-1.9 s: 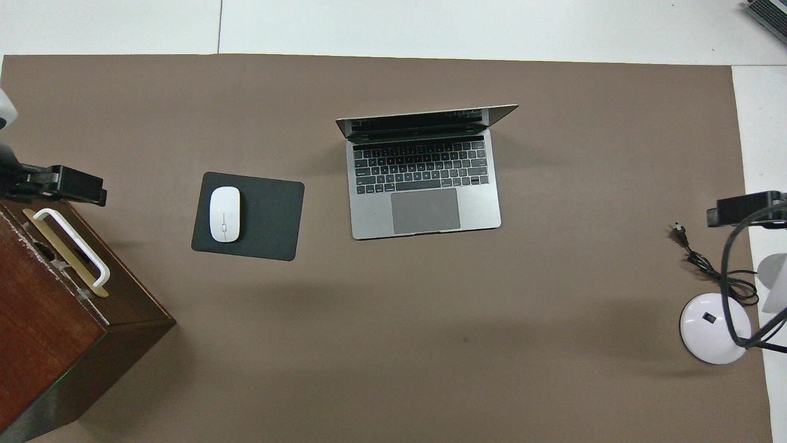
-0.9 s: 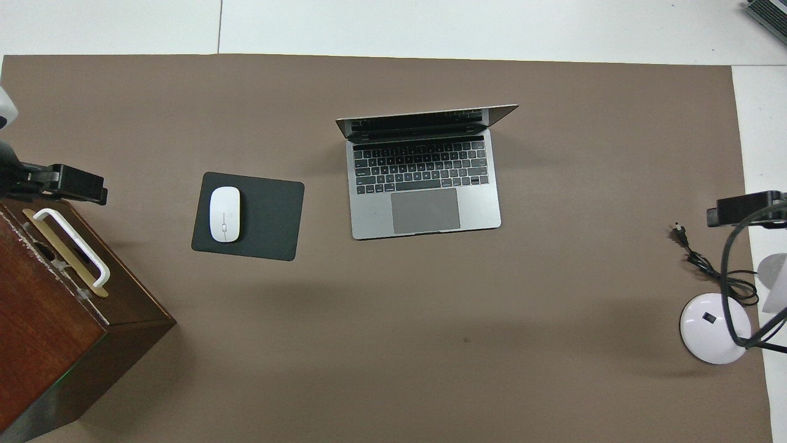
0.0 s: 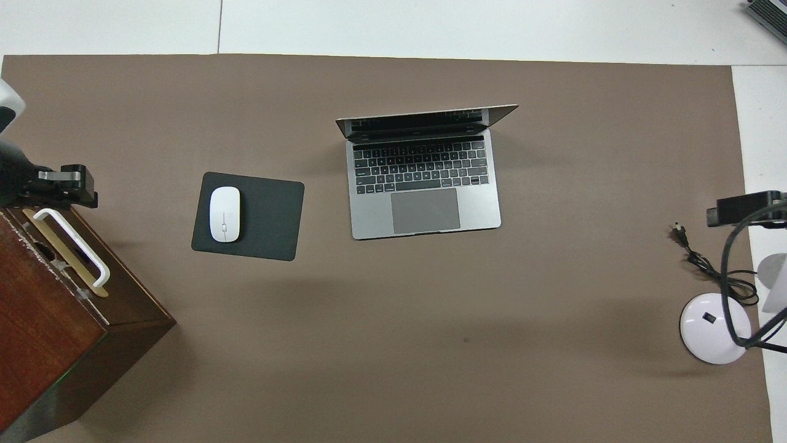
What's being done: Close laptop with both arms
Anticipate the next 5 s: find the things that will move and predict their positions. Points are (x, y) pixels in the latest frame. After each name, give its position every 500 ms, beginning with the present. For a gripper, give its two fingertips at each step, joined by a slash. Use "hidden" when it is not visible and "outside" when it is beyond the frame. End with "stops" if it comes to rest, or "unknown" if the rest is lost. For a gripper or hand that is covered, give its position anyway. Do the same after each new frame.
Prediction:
robot's left gripper: (86, 200)/(71, 202) (103, 216)/(102, 216) (167, 215)/(166, 215) (199, 215)/(199, 216) (236, 225)/(236, 225) (270, 205)/(270, 206) (292, 206)/(293, 207) (326, 217)/(327, 217) (340, 215)/(340, 215) (354, 219)/(354, 220) (348, 213)/(349, 214)
robot's right gripper: (785, 219)/(713, 217) (785, 219)/(713, 217) (774, 220)/(716, 218) (742, 210)/(738, 210) (739, 207)/(738, 207) (726, 196)/(725, 196) (706, 168)/(706, 168) (648, 147)/(647, 147) (612, 128)/(611, 128) (574, 111)/(573, 111) (544, 86)/(543, 86)

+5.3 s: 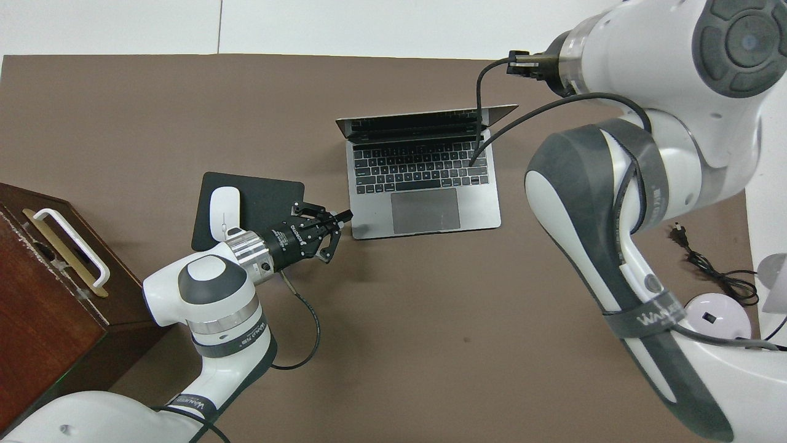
robot's left gripper: (349, 210)/(349, 210) (359, 208)/(359, 209) (364, 213)/(364, 213) stops
robot's right gripper: (530, 69)/(529, 69) (501, 52)/(501, 52) (484, 48)/(483, 48) (459, 56)/(458, 56) (442, 60)/(441, 60) (441, 74)/(441, 74) (442, 92)/(441, 92) (442, 106)/(442, 106) (432, 121)/(432, 121) (432, 131)/(431, 131) (435, 144)/(435, 144)

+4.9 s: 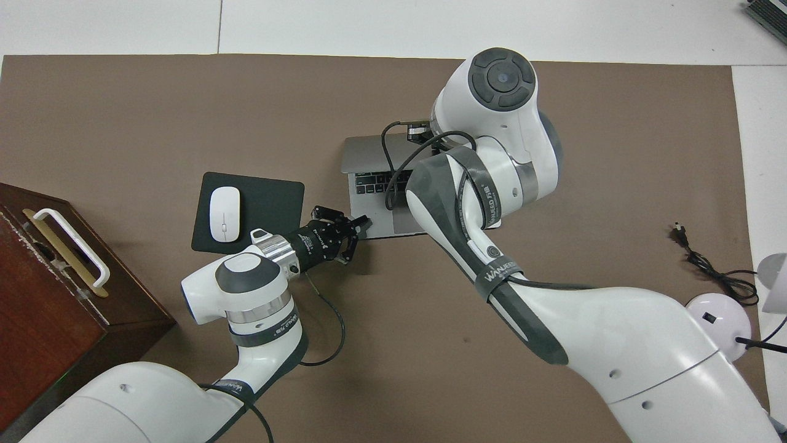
robot's right gripper: (435, 141)/(434, 141) (436, 150)/(435, 150) (434, 159)/(433, 159) (432, 165)/(431, 165) (432, 174)/(432, 174) (433, 178)/(433, 178) (434, 181)/(433, 181) (434, 182)/(434, 182) (435, 184)/(434, 184) (441, 174)/(441, 174) (452, 162)/(452, 162)

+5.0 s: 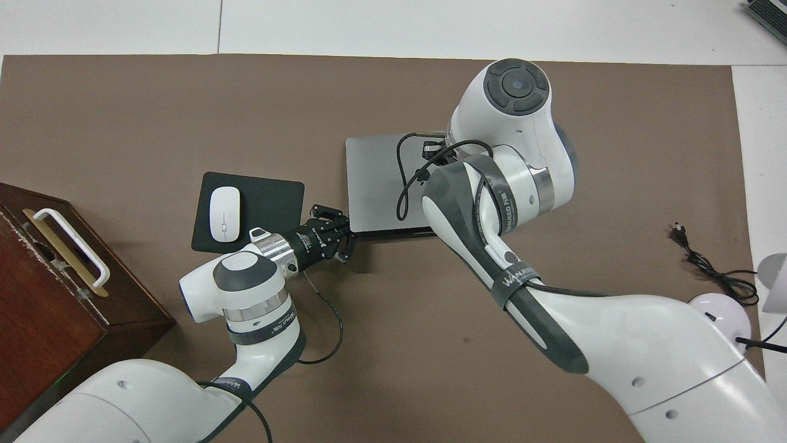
robot's left gripper: (362, 212)/(362, 213) (355, 208)/(355, 208) (343, 199)/(343, 199) (342, 193)/(343, 193) (339, 187)/(339, 188) (334, 175)/(335, 175) (334, 162)/(334, 163) (312, 141)/(312, 141) (254, 134)/(253, 135) (201, 148)/(201, 148) (156, 169)/(155, 169)
robot's right gripper: (453, 161)/(452, 161) (476, 142)/(476, 142) (505, 129)/(505, 128) (544, 115)/(544, 115) (585, 115)/(584, 115) (604, 116)/(603, 116) (639, 120)/(639, 120) (666, 133)/(666, 133) (689, 146)/(689, 146) (716, 161)/(689, 162) (739, 166)/(666, 169)

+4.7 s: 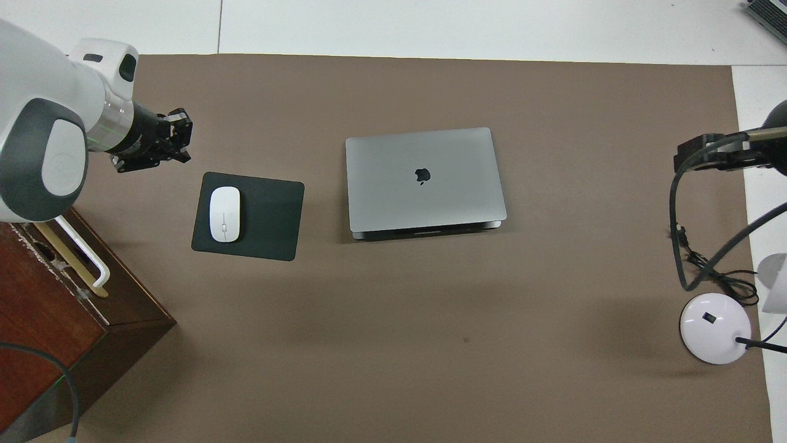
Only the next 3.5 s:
robot's left gripper: (184, 154)/(183, 154) (127, 179)/(126, 179) (95, 218)/(94, 218) (109, 217)/(85, 223) (131, 196)/(67, 210) (137, 189)/(70, 199) (117, 197)/(48, 203) (117, 194)/(48, 200)
robot's right gripper: (726, 161)/(680, 163) (735, 170)/(662, 173) (729, 178)/(658, 181) (728, 182)/(659, 184) (727, 186)/(658, 188) (724, 182)/(656, 184) (729, 190)/(660, 191) (743, 200)/(674, 199)

